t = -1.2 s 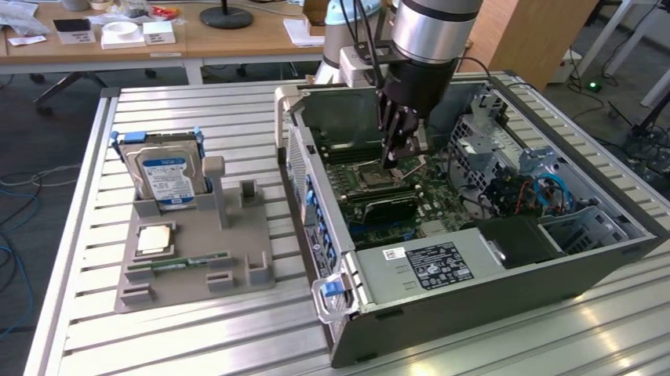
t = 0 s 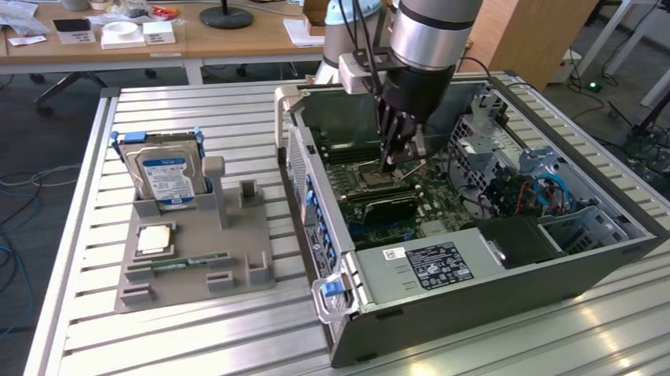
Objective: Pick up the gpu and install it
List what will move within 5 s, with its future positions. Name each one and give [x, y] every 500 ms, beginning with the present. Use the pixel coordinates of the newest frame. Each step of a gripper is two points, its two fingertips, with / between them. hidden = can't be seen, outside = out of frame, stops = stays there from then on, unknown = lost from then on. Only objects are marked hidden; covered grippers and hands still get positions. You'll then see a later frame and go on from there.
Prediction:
gripper: [385, 169]/[385, 170] [384, 173]/[384, 173] [383, 175]/[384, 175] [383, 175]/[384, 175] [383, 175]/[383, 175] [383, 175]/[383, 175] [383, 175]/[383, 175] [382, 177]/[382, 177] [381, 181]/[381, 181] stops

